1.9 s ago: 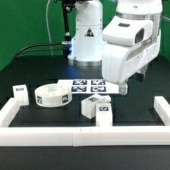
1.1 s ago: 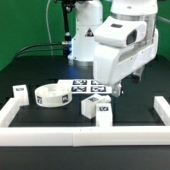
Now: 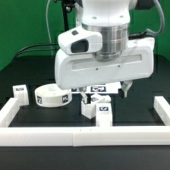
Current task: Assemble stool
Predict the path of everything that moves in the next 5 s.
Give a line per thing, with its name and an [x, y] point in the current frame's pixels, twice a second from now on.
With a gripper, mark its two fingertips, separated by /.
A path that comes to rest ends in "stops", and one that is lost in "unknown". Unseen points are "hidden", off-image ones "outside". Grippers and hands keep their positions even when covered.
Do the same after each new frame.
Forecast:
white stool leg: [104, 116] [104, 116] [104, 116] [116, 100] [126, 87] [134, 73] [139, 73] [140, 85] [140, 90] stops
gripper: [89, 103]/[117, 98] [87, 117]/[115, 112] [89, 120]/[113, 116] [111, 104]/[126, 102] [116, 87]/[130, 85] [127, 74]/[139, 72] [131, 74]/[144, 72] [133, 86]/[144, 85] [135, 90]/[146, 89] [111, 66]/[133, 62] [105, 73]/[127, 68]

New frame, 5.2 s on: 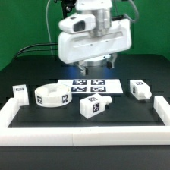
round white stool seat: [53, 95] [53, 95] [53, 95] [53, 95] [54, 95] [55, 94] [69, 80] [94, 79] [114, 87] [131, 95] [136, 106]
gripper: [88, 74]/[108, 69] [79, 74]/[100, 69] [62, 77]/[83, 71] [55, 86]/[75, 80] [52, 95]/[73, 89] [57, 93]/[67, 91] [73, 76]/[84, 73] [108, 78]/[121, 76] [109, 80]/[121, 78] [139, 94]/[150, 90] [139, 98]/[149, 95]

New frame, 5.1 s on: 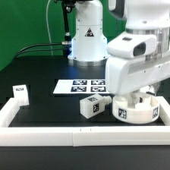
round white stool seat: [136, 108] [139, 119] [139, 119] [133, 119] stops
gripper: [139, 104]/[149, 100] [139, 116]/[149, 111] [141, 117]/[152, 111] [131, 101]/[150, 93] [136, 88]/[156, 82] [137, 81]/[157, 76] [138, 81]/[158, 76] [137, 85]/[159, 81] [132, 91]/[154, 88] [135, 92]/[148, 90] [140, 92]/[150, 89]

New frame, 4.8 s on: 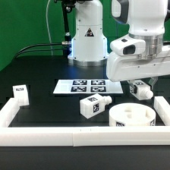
white stool leg: [141, 90] [140, 90] [137, 91] [134, 92] [131, 93] stops
gripper: [136, 92]/[147, 91] [137, 93]/[145, 90] [137, 94]/[137, 89] [136, 95]/[133, 90] [139, 95]/[130, 91] [138, 94]/[126, 91] [137, 93]/[125, 91] [143, 90]/[120, 84] [149, 89]/[130, 83] [145, 90]/[134, 82] [141, 86]/[146, 79]

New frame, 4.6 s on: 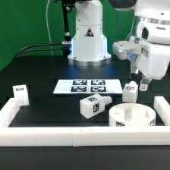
gripper: [142, 89]/[134, 81] [141, 86]/[147, 80] [130, 86]/[146, 82] [121, 85]/[145, 84] [122, 86]/[148, 88] [119, 87]/[145, 89] [120, 86]/[146, 86] [118, 87]/[143, 87] [117, 87]/[142, 89] [118, 88]/[143, 91] [116, 91]/[140, 95]

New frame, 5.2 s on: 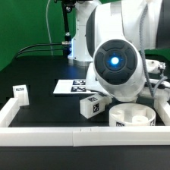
white stool leg: [130, 92] [129, 90] [129, 85] [130, 76] [134, 69] [137, 76] [134, 77] [135, 82] [140, 90] [142, 95] [141, 99]
gripper: [117, 91]/[141, 95] [123, 92]/[137, 94] [120, 79]/[133, 81] [124, 75]/[138, 76] [125, 64]/[141, 62] [127, 72]/[143, 69] [125, 68]/[143, 66] [126, 76]/[143, 74] [134, 82]/[151, 81] [130, 86]/[147, 85] [131, 92]/[148, 91]

